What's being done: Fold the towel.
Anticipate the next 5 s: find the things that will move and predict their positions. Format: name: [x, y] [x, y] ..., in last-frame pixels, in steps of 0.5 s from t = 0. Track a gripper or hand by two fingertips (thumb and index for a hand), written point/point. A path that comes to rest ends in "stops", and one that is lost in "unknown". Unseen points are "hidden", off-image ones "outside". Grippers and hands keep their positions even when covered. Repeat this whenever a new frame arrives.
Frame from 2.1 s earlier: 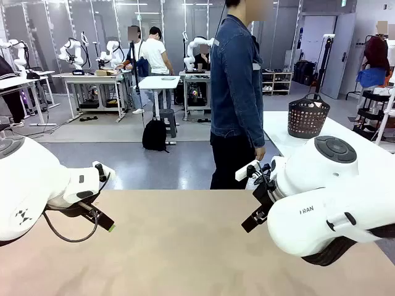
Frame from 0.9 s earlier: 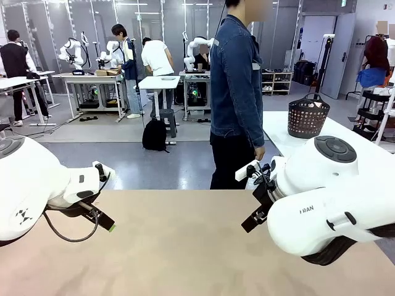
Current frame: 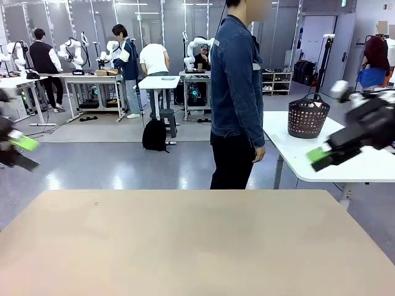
black perforated basket: [307, 118] [307, 118] [307, 118] [305, 116] [297, 118] [285, 126] [270, 142] [264, 159] [288, 184] stops
pink towel: [307, 118] [307, 118] [307, 118] [306, 116] [298, 118] [285, 125] [271, 141] [265, 159] [288, 184] [288, 190] [287, 159]
hand on the left: [261, 158]/[254, 162] [268, 152]/[260, 157] [304, 112]/[307, 117] [299, 109]/[302, 118] [285, 113]/[289, 121] [263, 119]/[270, 128] [243, 125]/[248, 139] [232, 133]/[235, 151] [258, 149]/[254, 169] [289, 171]/[295, 178] [279, 132]/[285, 140]
hand on the right: outside outside [274, 97]/[278, 100] [288, 97]/[287, 101] [284, 102]/[282, 107] [272, 110]/[270, 115] [268, 120]/[265, 125] [270, 132]/[267, 136] [295, 154]/[302, 155] [299, 155]/[298, 157] outside
robot's left gripper: [41, 155]/[42, 171] outside outside stops
robot's right gripper: [309, 171]/[304, 161] [380, 178]/[394, 158] outside stops

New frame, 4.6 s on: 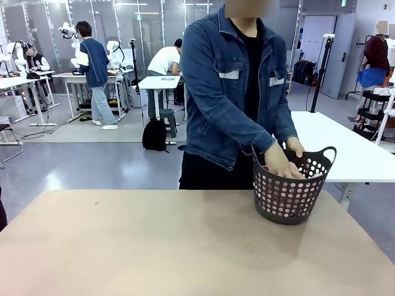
pink towel: [288, 191] [287, 151] [250, 140] [180, 167] [186, 169] [192, 172] [198, 174] [198, 173] [185, 174] [180, 172] [180, 174]
hand on the left: [295, 175]/[304, 179] [275, 122]/[280, 131] [233, 96]/[233, 109] [176, 110]/[170, 124] [182, 113]/[179, 125] [187, 116]/[189, 127] [187, 125]/[191, 135] [160, 148]/[160, 157] [122, 126]/[121, 136] [103, 123]/[104, 133] [102, 132]/[105, 142]
hand on the right: [299, 155]/[297, 158] outside outside [298, 151]/[297, 159] [269, 133]/[269, 141] [240, 115]/[241, 123] [222, 103]/[224, 110] [238, 116]/[241, 123] [226, 134]/[224, 144] [231, 136]/[231, 144] [243, 134]/[239, 144]
robot's right gripper: outside outside outside outside outside outside outside outside outside outside [393, 162]/outside

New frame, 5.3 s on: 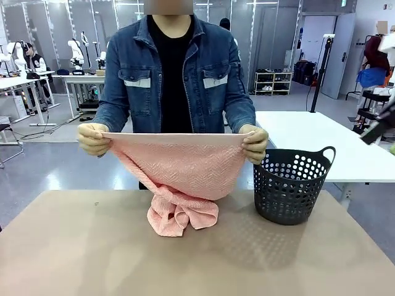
hand on the left: [107, 129]/[109, 140] [109, 135]/[109, 143] [109, 127]/[104, 136] [107, 124]/[102, 132] [105, 122]/[102, 130] [103, 121]/[101, 129] [101, 120]/[101, 127] stops
hand on the right: [246, 133]/[243, 141] [251, 129]/[250, 137] [252, 127]/[250, 136] [255, 127]/[253, 136] [257, 126]/[254, 136] [259, 126]/[256, 135] [260, 124]/[257, 134] [261, 121]/[258, 128] [260, 118]/[257, 127] [259, 117]/[256, 124] [259, 116]/[256, 124]
robot's left gripper: outside [19, 115]/[17, 88] [19, 116]/[18, 89] [32, 101]/[40, 67] [77, 101]/[89, 69] [109, 110]/[117, 80] [113, 129]/[122, 102] [112, 139]/[121, 114] [120, 137]/[120, 135] stops
robot's right gripper: [365, 144]/[393, 153] [320, 135]/[345, 158] [320, 135]/[347, 157] [288, 106]/[304, 132] [253, 98]/[258, 122] [246, 110]/[251, 133] [242, 122]/[247, 143] [237, 130]/[241, 150] [236, 143]/[237, 148] stops

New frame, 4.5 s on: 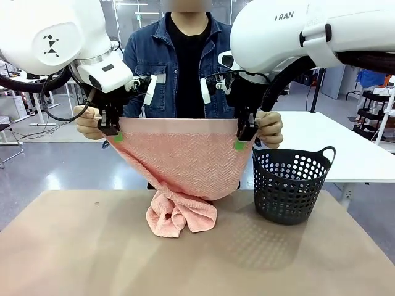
pink towel: [182, 165] [182, 166] [182, 166] [180, 166] [183, 166] [188, 167] [188, 165] [188, 164] [187, 165] [184, 161] [180, 137]
hand on the left: [102, 117]/[101, 124] [102, 117]/[102, 124] [102, 117]/[102, 125] [120, 156]/[114, 165] [151, 208]/[144, 222] outside outside [195, 115]/[196, 120] outside outside [133, 34]/[137, 45]
hand on the right: [259, 117]/[256, 124] [259, 116]/[256, 124] [259, 115]/[255, 124] [259, 113]/[259, 123] outside outside outside [226, 115]/[231, 118] outside outside outside

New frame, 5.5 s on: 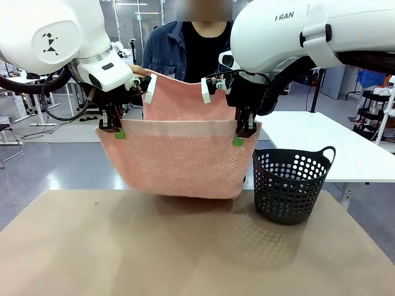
pink towel: [182, 143] [179, 163] [179, 170] [179, 170] [180, 170] [180, 171] [179, 170] [178, 167] [177, 164] stops
hand on the left: [146, 72]/[141, 76] [117, 105]/[112, 113] [103, 115]/[97, 124] [103, 117]/[103, 127] [104, 118]/[107, 127] [105, 117]/[109, 127] [106, 117]/[110, 126] [104, 113]/[106, 122] [102, 111]/[102, 119] stops
hand on the right: outside [254, 110]/[256, 118] [257, 115]/[261, 122] [257, 116]/[255, 126] [257, 117]/[252, 127] [257, 117]/[252, 127] [257, 116]/[252, 125] [256, 112]/[251, 120] [256, 109]/[252, 116] stops
robot's left gripper: [122, 137]/[122, 136] [122, 137]/[122, 136] [122, 137]/[122, 136] [122, 137]/[122, 136] [121, 139]/[122, 134] [118, 143]/[123, 121] [106, 115]/[110, 89] [107, 107]/[110, 80] [115, 118]/[119, 91] [120, 133]/[126, 108] [125, 134]/[126, 127]
robot's right gripper: [237, 145]/[237, 145] [237, 145]/[237, 145] [237, 145]/[237, 145] [236, 145]/[237, 145] [236, 145]/[237, 145] [236, 134]/[239, 148] [240, 106]/[242, 125] [241, 93]/[244, 118] [235, 99]/[239, 123] [232, 109]/[235, 131] [231, 124]/[232, 131]

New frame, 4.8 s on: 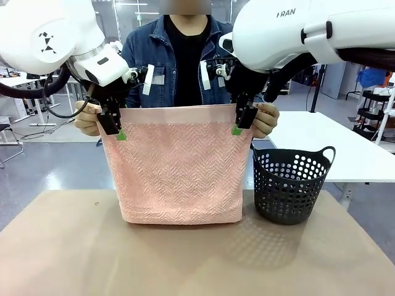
pink towel: [177, 163] [177, 164] [178, 165] [177, 166] [177, 166] [177, 158] [177, 140] [177, 135] [176, 140] [176, 143] [177, 144]
hand on the left: [101, 110]/[101, 118] [102, 111]/[102, 119] [102, 113]/[102, 121] [112, 159]/[111, 168] [122, 204]/[122, 214] [116, 177]/[117, 186] [118, 114]/[113, 122] [117, 96]/[111, 103] [102, 108]/[94, 118] [98, 114]/[96, 128] [101, 117]/[108, 129]
hand on the right: [257, 106]/[252, 113] [256, 107]/[252, 113] [255, 109]/[253, 117] [248, 153]/[247, 164] [242, 196]/[241, 207] [243, 191]/[241, 202] outside [252, 99]/[256, 109] [254, 106]/[252, 116] [253, 111]/[247, 122] [253, 112]/[248, 121]
robot's right gripper: [231, 122]/[233, 131] [231, 128]/[231, 129] stops

